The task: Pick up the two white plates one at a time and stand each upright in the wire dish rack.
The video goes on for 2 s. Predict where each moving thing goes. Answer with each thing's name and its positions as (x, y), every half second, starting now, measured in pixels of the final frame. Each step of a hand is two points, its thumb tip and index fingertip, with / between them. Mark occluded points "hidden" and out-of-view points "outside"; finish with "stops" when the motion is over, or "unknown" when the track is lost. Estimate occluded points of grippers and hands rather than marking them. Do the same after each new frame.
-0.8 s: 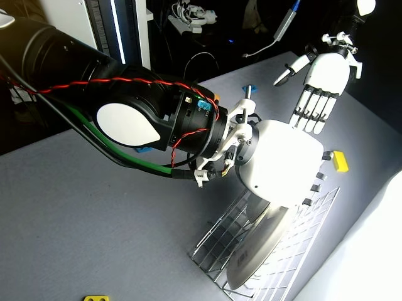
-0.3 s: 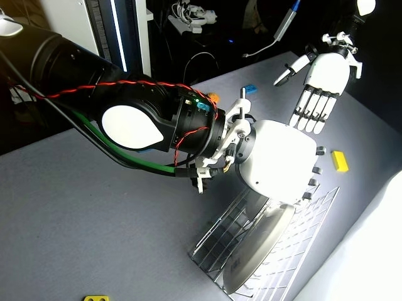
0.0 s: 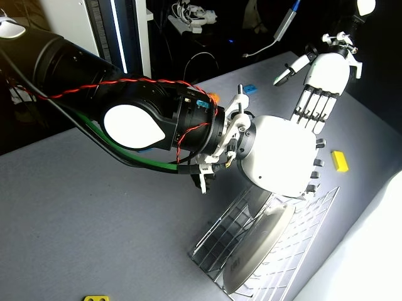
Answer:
left robot hand: (273, 179)/(310, 170) (278, 164)/(315, 154) (281, 157)/(322, 146) (285, 145)/(332, 134) (289, 135)/(339, 124)

